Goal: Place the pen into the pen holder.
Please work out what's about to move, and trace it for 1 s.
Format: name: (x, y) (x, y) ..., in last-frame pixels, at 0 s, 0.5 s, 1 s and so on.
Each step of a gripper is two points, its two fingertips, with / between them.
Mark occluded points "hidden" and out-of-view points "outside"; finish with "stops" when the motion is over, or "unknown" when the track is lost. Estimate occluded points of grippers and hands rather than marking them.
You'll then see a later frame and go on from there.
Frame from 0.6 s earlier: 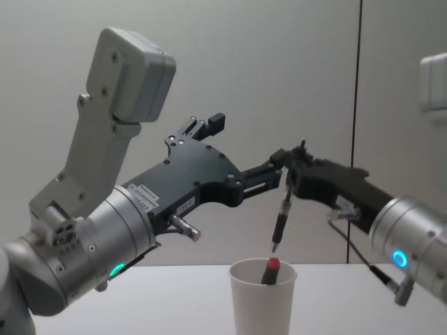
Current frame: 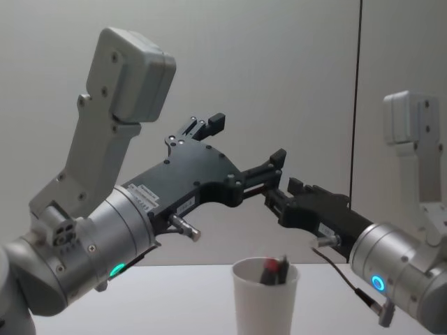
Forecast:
right gripper: (268, 193)/(293, 181) (255, 200)/(304, 188) (254, 200)/(308, 190)

